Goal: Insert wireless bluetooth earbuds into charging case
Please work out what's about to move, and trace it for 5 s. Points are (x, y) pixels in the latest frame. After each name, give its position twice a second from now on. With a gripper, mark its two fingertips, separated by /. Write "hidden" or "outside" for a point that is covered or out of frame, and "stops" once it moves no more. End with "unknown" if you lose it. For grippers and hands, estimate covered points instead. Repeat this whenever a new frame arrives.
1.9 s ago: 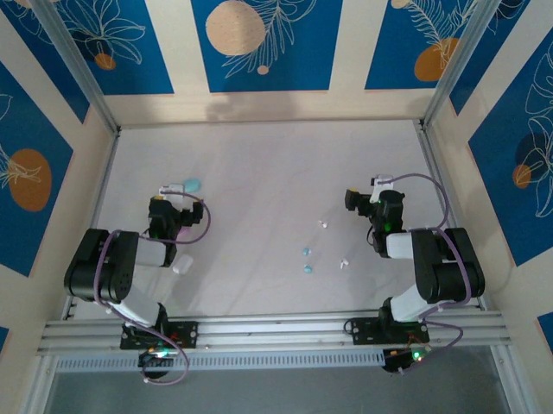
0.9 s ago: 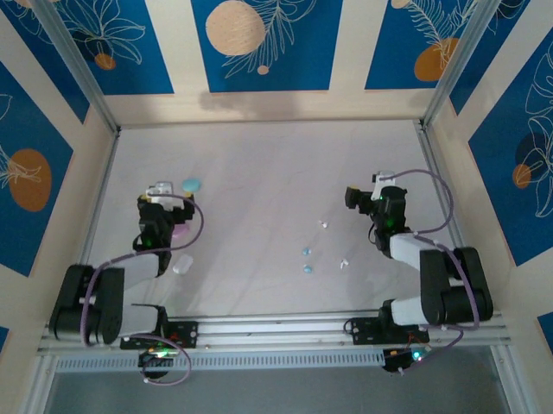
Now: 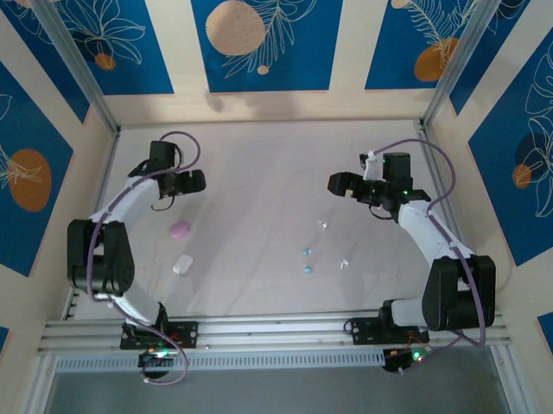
light blue charging case: hidden (191, 185) (191, 185) (191, 185) (211, 193) (234, 203) (250, 212) (267, 222) (270, 223) (270, 222) (273, 214)
robot's left gripper: (173, 187)/(199, 182) (176, 185)/(201, 181) (179, 184)/(201, 180) (182, 188)/(201, 185) (195, 189)/(210, 188) (252, 213)/(267, 217) (259, 221)/(281, 227) (223, 189)/(253, 190) (197, 196)/(227, 192) stops
robot's right gripper: (335, 179)/(357, 185) (327, 188)/(349, 194) (327, 192)/(351, 198) (327, 192)/(351, 198) (327, 192)/(351, 198) (332, 194)/(357, 201) (338, 195)/(362, 198) (300, 215)/(314, 200) (282, 225)/(290, 204) (277, 227)/(282, 209) (277, 222)/(280, 214)

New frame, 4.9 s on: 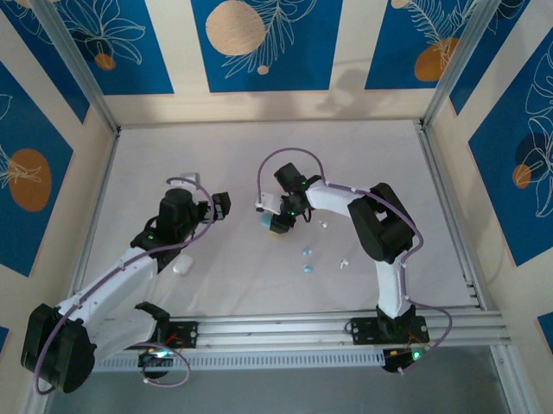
light blue charging case: (270, 221) (285, 187) (288, 187) (283, 190) (284, 188) (285, 183) stops
robot's left gripper: (193, 196)/(222, 193) (230, 184)/(246, 194) (266, 176)/(273, 198) (278, 180)/(283, 202) (282, 186)/(284, 197) (282, 181)/(285, 190) (282, 176)/(285, 185) (282, 176)/(285, 185) (282, 176)/(286, 193) stops
robot's right gripper: (277, 223)/(280, 214) (290, 193)/(293, 185) (292, 194)/(293, 185) (288, 196)/(288, 186) (287, 194)/(287, 184) (293, 194)/(295, 180) (291, 183)/(294, 171) (292, 182)/(295, 169) (293, 182)/(295, 173) stops

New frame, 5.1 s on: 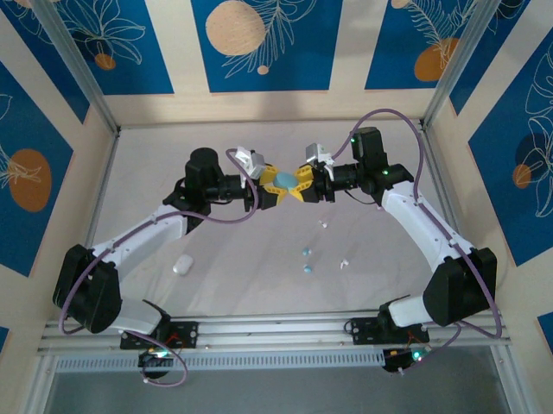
light blue charging case: (286, 181) (285, 182) (285, 182) (287, 179) (286, 175) (283, 171) (274, 163) (266, 160) stops
robot's left gripper: (284, 177)/(288, 191) (285, 178)/(288, 192) (285, 179)/(288, 192) (286, 180)/(289, 190) (287, 178)/(289, 188) (283, 175)/(286, 184) (275, 168)/(279, 176) (266, 163)/(271, 171) stops
robot's right gripper: (293, 184)/(295, 176) (292, 185)/(294, 176) (292, 185)/(294, 176) (293, 185)/(295, 174) (298, 169)/(303, 158) (296, 155)/(303, 149) (314, 148)/(322, 147) (312, 216)/(322, 217) (308, 232)/(318, 232) (305, 239)/(316, 239) (307, 248)/(316, 247)

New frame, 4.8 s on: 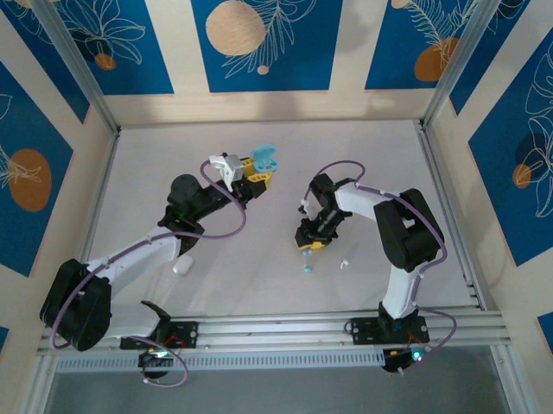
light blue charging case: (264, 160) (264, 160) (263, 160) (263, 160) (263, 160) (264, 160) (260, 157) (250, 155) stops
light blue earbud: (307, 252) (306, 254) (304, 254) (303, 254) (303, 255) (299, 263) (299, 264) (299, 264) (299, 264) (305, 256) (310, 250)
robot's left gripper: (265, 163)/(271, 171) (264, 163)/(270, 171) (263, 164)/(269, 172) (263, 164)/(269, 172) (263, 165)/(269, 172) (264, 165)/(270, 172) (260, 161)/(266, 169) (249, 158)/(257, 166) stops
robot's right gripper: (306, 245)/(315, 244) (308, 254)/(317, 253) (304, 252)/(313, 251) (305, 241)/(315, 241) (302, 249)/(310, 249) (299, 254)/(306, 253) (297, 251)/(305, 249) (296, 256)/(304, 252) (297, 260)/(304, 255) (305, 252)/(310, 249) (312, 244)/(319, 242)

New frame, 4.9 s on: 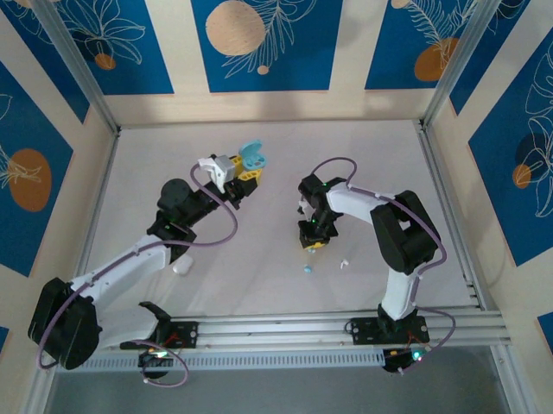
light blue charging case: (252, 155) (253, 155) (253, 154) (253, 154) (260, 160) (268, 167) (278, 171) (281, 168) stops
light blue earbud: (310, 250) (310, 250) (310, 250) (307, 225) (306, 196) (307, 186) (298, 180) (293, 175) (291, 172) stops
robot's left gripper: (252, 160)/(260, 167) (253, 159)/(260, 167) (253, 159)/(260, 166) (253, 159)/(260, 167) (259, 164)/(266, 171) (266, 170)/(272, 179) (278, 173)/(282, 182) (282, 171)/(286, 181) stops
robot's right gripper: (313, 243)/(318, 242) (311, 245)/(319, 242) (313, 244)/(318, 242) (306, 225)/(311, 225) (305, 188)/(306, 189) (305, 178)/(305, 180) (297, 168)/(299, 169) (293, 162)/(296, 162) (292, 159)/(295, 159) stops

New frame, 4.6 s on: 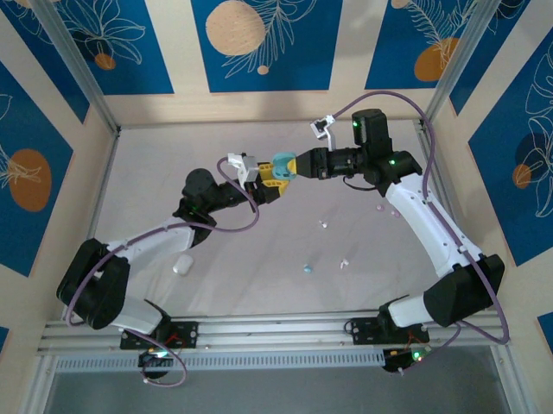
light blue charging case: (284, 166) (284, 166) (284, 165) (282, 163) (276, 159) (271, 161) (270, 162) (271, 163) stops
light blue earbud: (289, 172) (289, 171) (289, 171) (287, 170) (282, 166) (277, 169) (276, 170) (277, 170) stops
light blue earbud: (308, 269) (308, 269) (308, 269) (308, 269) (308, 269) (308, 269) hidden hidden (308, 268) hidden (312, 257)
robot's left gripper: (285, 171)/(288, 180) (285, 170)/(289, 179) (285, 169)/(288, 178) (284, 168)/(288, 177) (277, 161)/(282, 170) (270, 164)/(275, 173) (270, 165)/(275, 174) (271, 166)/(277, 175) stops
robot's right gripper: (292, 160)/(296, 160) (294, 159)/(299, 158) (292, 157)/(300, 157) (294, 156)/(302, 155) (329, 164)/(337, 164) (318, 248)/(328, 250) (310, 264)/(322, 265) (308, 265)/(318, 264) (314, 260)/(322, 258) (317, 252)/(328, 250) (315, 247)/(329, 252)

